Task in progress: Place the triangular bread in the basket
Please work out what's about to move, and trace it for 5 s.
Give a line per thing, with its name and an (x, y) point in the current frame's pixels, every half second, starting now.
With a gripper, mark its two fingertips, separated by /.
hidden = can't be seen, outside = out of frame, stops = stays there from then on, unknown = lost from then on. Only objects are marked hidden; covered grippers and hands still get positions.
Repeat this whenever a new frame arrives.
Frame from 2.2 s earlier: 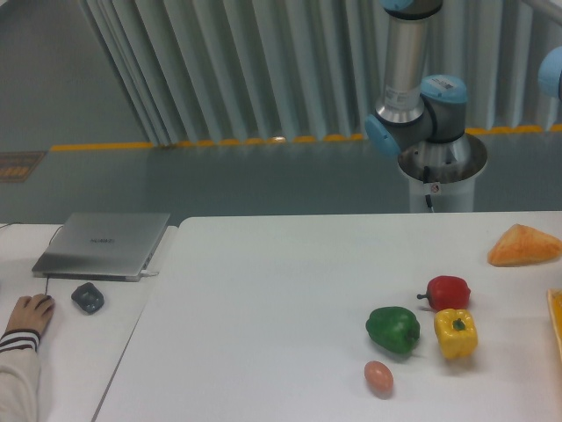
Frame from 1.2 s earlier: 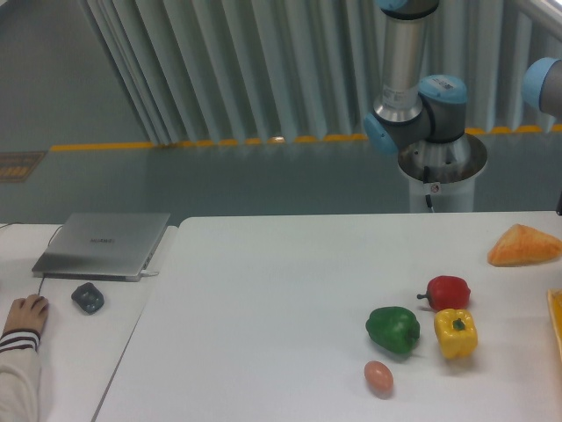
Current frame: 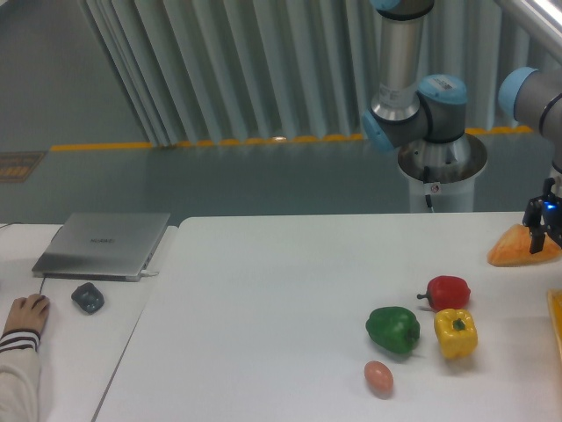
gripper: outside/(537, 251) outside/(530, 247) (523, 266)/(499, 232) (537, 245)/(530, 206) (543, 256)/(537, 216) (537, 263)/(533, 222) (536, 260)/(532, 220) (557, 258)/(553, 218) (536, 262)/(536, 223) (519, 261)/(522, 222) (524, 255)/(527, 216)

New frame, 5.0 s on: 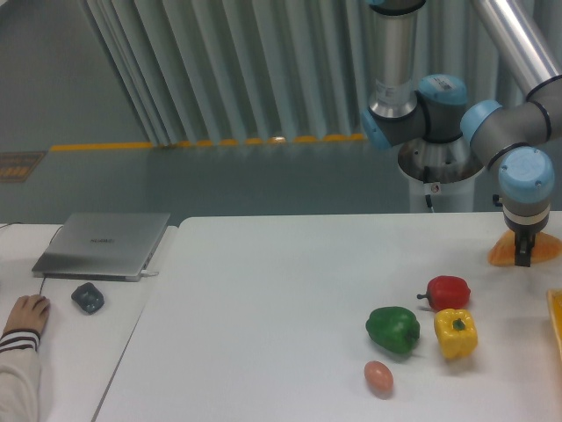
triangular bread: (524, 246) (526, 243) (535, 237) (545, 231) (560, 241) hidden hidden hidden hidden hidden hidden
gripper: (524, 255)/(527, 216) (527, 248)/(527, 226) (529, 238)/(529, 238) (544, 223)/(544, 223) outside outside outside outside (560, 292)/(527, 261) (539, 265)/(509, 234) (544, 262)/(513, 231)

